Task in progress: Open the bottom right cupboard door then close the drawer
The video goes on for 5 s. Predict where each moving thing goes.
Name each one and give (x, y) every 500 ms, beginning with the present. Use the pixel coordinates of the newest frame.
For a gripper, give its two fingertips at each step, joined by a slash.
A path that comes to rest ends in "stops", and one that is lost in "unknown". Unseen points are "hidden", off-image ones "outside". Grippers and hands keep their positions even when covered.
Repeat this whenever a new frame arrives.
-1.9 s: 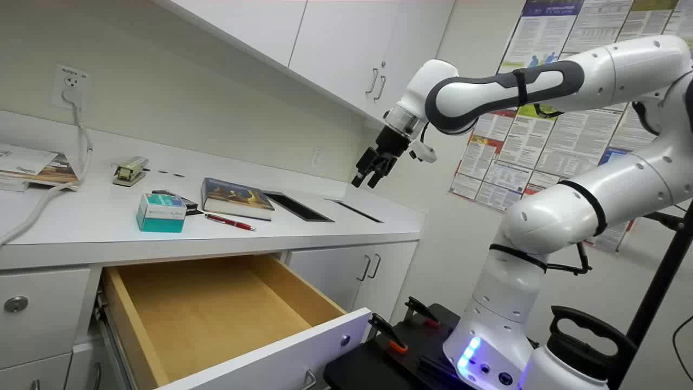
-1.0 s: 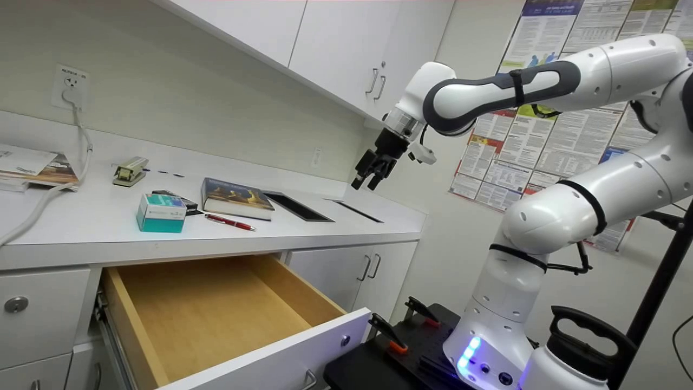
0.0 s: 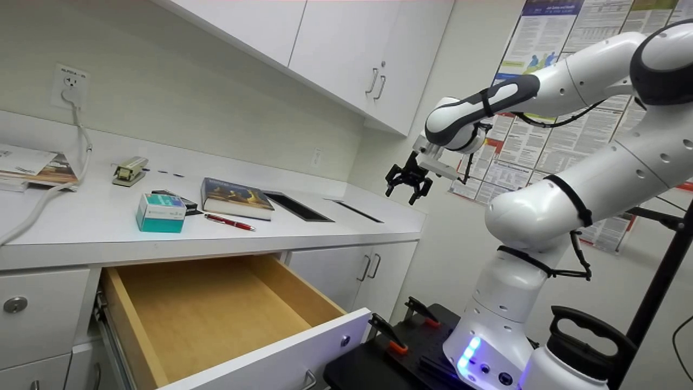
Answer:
gripper: (409, 203)/(388, 196) (412, 203)/(390, 194) (431, 218)/(410, 206) (436, 236)/(416, 222) (436, 236)/(417, 222) (440, 246)/(426, 231) (426, 253)/(420, 240) (419, 253)/(415, 241) (418, 255)/(417, 247) (409, 262)/(413, 258) (396, 264)/(403, 263)

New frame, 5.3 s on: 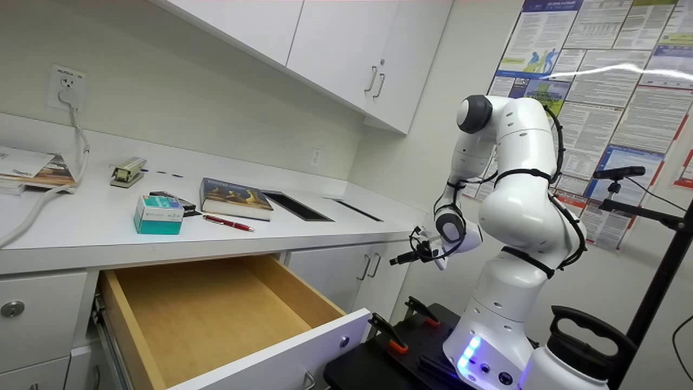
white cupboard door: (379, 292) (379, 292) (379, 292) (379, 292) (379, 292) (379, 292) (382, 294) (396, 300) (413, 305) (425, 305) (427, 305)
gripper: (392, 265)/(400, 263) (392, 266)/(400, 264) (383, 261)/(392, 261) (378, 263)/(388, 261) (376, 263)/(381, 262) (375, 264)/(376, 264) (382, 267)/(383, 267) (405, 278)/(406, 278) (441, 291)/(441, 290) (461, 294)/(461, 294) (466, 294)/(463, 291)

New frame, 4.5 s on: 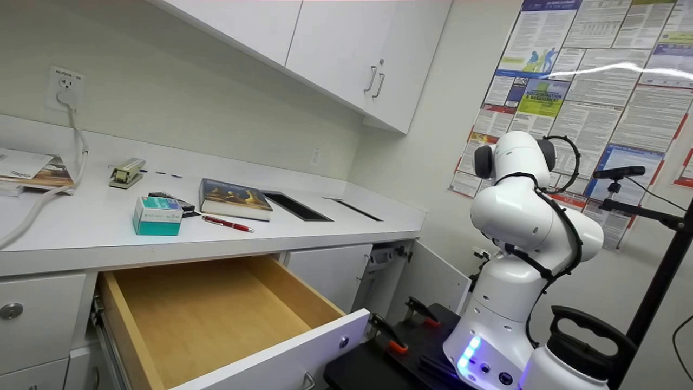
gripper: (462, 294)/(461, 294) (467, 293)/(463, 289) (478, 257)/(468, 253) (472, 245)/(459, 241) (446, 250)/(430, 241) (446, 251)/(430, 242) (437, 227)/(419, 217) (416, 198)/(396, 186) (397, 190)/(374, 177) (398, 192)/(375, 179) (361, 169)/(338, 157)

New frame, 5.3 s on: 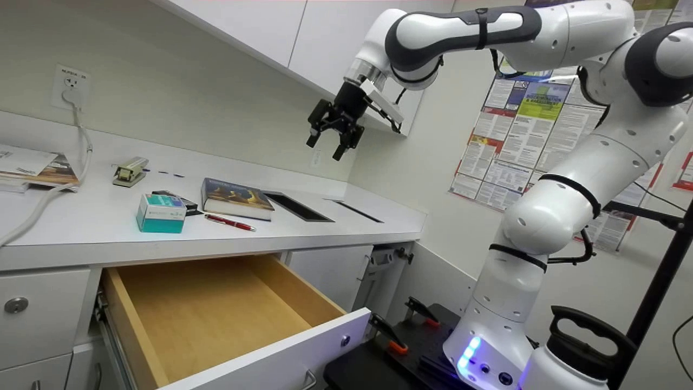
gripper: (334, 159)/(310, 146) (323, 158)/(303, 146) (315, 168)/(300, 163) (316, 221)/(323, 238) (316, 239)/(330, 260) (312, 256)/(338, 287) (295, 305)/(334, 340) (287, 325)/(329, 359) (284, 319)/(322, 350) (273, 330)/(308, 358) (270, 348)/(287, 361)

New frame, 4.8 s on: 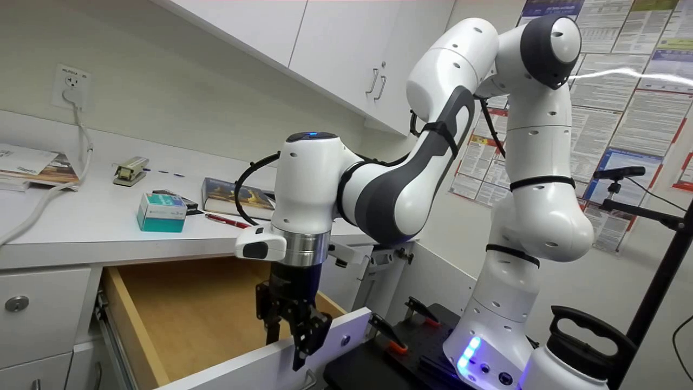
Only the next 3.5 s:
wooden drawer with white front: (225, 330) (219, 326) (213, 322) (203, 315) (192, 307) (188, 304) stops
gripper: (271, 347)/(296, 366) (272, 349)/(281, 357) (258, 330)/(267, 337) (238, 307)/(246, 313) (220, 286)/(227, 292) (213, 278)/(219, 283) (221, 276)/(232, 282) (227, 238)/(256, 252)

